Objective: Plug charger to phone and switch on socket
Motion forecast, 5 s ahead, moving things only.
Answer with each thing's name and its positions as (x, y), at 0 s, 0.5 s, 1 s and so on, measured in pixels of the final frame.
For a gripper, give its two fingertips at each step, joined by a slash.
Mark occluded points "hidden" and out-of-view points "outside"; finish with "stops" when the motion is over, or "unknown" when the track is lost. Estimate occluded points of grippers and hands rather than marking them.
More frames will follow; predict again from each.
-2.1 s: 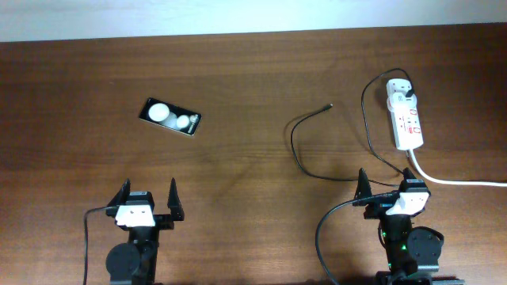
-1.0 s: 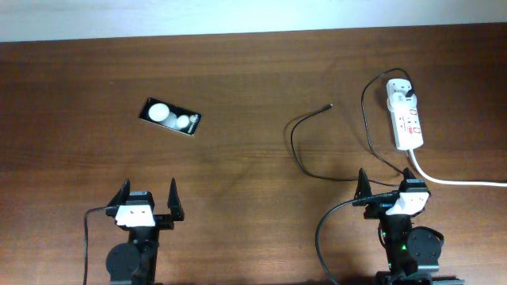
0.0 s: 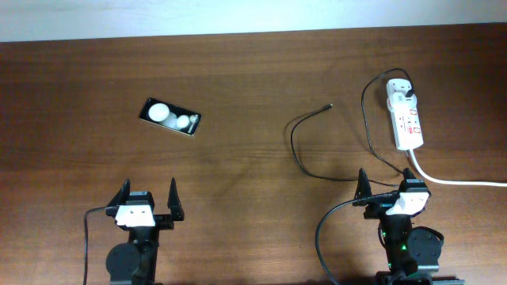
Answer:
black smartphone: (170, 116) (170, 116) (170, 116) (170, 116) (170, 116) (170, 116) (170, 116) (170, 116) (172, 119) (177, 123) (181, 125)
robot's left gripper: (129, 182)/(172, 180) (129, 180)/(173, 180) (121, 168)/(166, 165) (117, 130)/(163, 125) (118, 127)/(159, 108) (144, 104)/(170, 73) (157, 121)/(179, 93) (161, 128)/(178, 101) (165, 127)/(177, 107) (160, 133)/(184, 115) (165, 130)/(191, 110)

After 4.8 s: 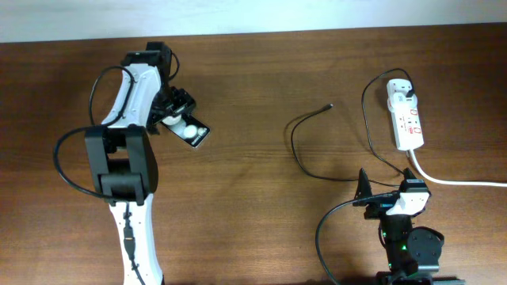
black smartphone: (181, 125) (181, 125) (181, 125) (180, 125) (179, 126) (179, 126) (178, 128) (183, 141) (183, 150) (182, 158) (189, 166)
robot's left gripper: (160, 133)/(188, 114) (173, 135)/(198, 114) (169, 138)/(194, 117) (171, 139)/(194, 116) (165, 137)/(186, 113) (168, 142)/(189, 119) (171, 141)/(188, 123) (173, 148)/(192, 131) (145, 134)/(170, 113) (112, 185)/(141, 159) (178, 177)/(197, 157)

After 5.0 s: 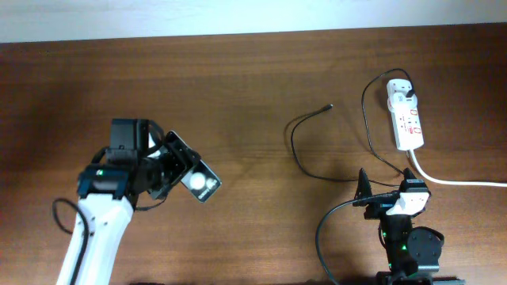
black smartphone: (189, 166) (201, 146) (202, 146) (207, 147) (215, 149) (217, 150) (220, 146) (230, 140) (227, 150) (217, 155) (217, 153)
robot's left gripper: (178, 177)/(197, 157) (192, 156)/(208, 137) (194, 156)/(209, 137) (201, 159)/(212, 136) (207, 161)/(218, 137) (210, 161)/(220, 138) (196, 158)/(209, 126) (141, 207)/(167, 187) (212, 162)/(214, 137) (214, 156)/(213, 142) (219, 149)/(218, 145)
robot's right gripper: (363, 170)/(404, 169) (338, 180)/(348, 181) (307, 186)/(321, 187) (232, 169)/(255, 160) (213, 161)/(227, 154) (220, 157)/(224, 155) (223, 156)/(223, 156) (241, 144)/(241, 144) (235, 153)/(235, 153) (226, 158)/(226, 158) (226, 156)/(226, 156)

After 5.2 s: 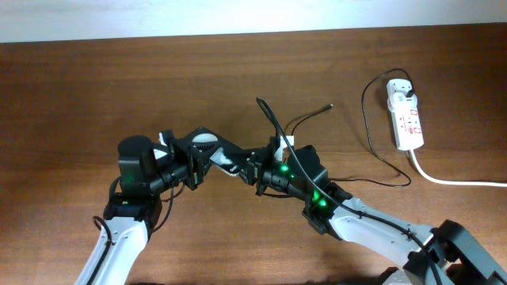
black smartphone: (217, 152) (185, 143) (190, 148) (192, 150) (192, 150) (193, 152) (194, 150) (198, 146) (199, 145) (198, 144) (196, 142)
black charger cable: (355, 140) (355, 140) (355, 140) (354, 140) (355, 142) (345, 156) (331, 168) (323, 168) (321, 169) stops
robot's left gripper: (218, 146)/(218, 144) (171, 133)/(171, 132) (195, 144)/(195, 144) (196, 145)/(196, 145) (196, 146)/(196, 145) (198, 149)/(198, 148) (204, 142)/(204, 142) stops
robot's right gripper: (226, 155)/(226, 155) (232, 159)/(250, 180) (297, 115)/(328, 134) (310, 104)/(329, 115) (297, 128)/(297, 128) (307, 148)/(308, 148) (241, 194)/(241, 194) (230, 195)/(231, 195) stops

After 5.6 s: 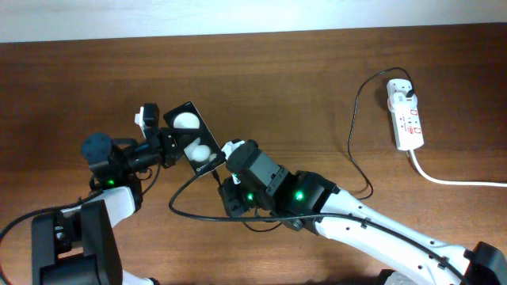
black smartphone: (194, 139) (197, 143) (193, 140) (205, 130) (262, 96) (264, 114) (266, 129) (263, 127) (261, 125) stops
black charger cable: (317, 166) (316, 168) (314, 166) (317, 165) (336, 161) stops
robot's left gripper: (200, 134)/(200, 134) (204, 138)/(204, 137) (197, 132)/(197, 132) (201, 127)/(201, 127) (264, 91)/(264, 91) (272, 123)/(272, 123) (266, 124)/(277, 121) (249, 123)/(275, 120) (242, 113)/(270, 116) (188, 97)/(227, 102) (147, 123)/(194, 127)
robot's right gripper: (220, 189)/(221, 189) (212, 192)/(218, 189) (209, 184)/(209, 184) (201, 192)/(225, 177) (285, 174)/(322, 163) (306, 179)/(349, 172) (307, 174)/(351, 168) (321, 154)/(364, 162) (347, 151)/(388, 168) (399, 160)/(413, 170) (428, 163)/(428, 163)

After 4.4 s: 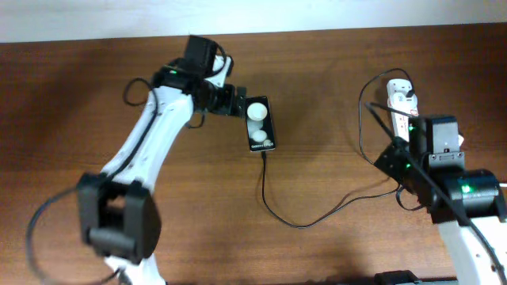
robot's left gripper: (207, 100)/(242, 104) (147, 123)/(194, 127) (127, 130)/(180, 134) (43, 276)/(113, 282) outside outside outside outside outside/(89, 283) (40, 277)/(104, 267) (40, 277)/(104, 267)
robot's right gripper: (389, 153)/(414, 171) (423, 163)/(423, 163) (418, 148)/(418, 148) (437, 122)/(437, 122) (433, 123)/(433, 123) (430, 121)/(430, 121) (425, 109)/(425, 109) (416, 107)/(416, 107) (413, 111)/(413, 111) (410, 112)/(410, 112) (406, 115)/(406, 115)

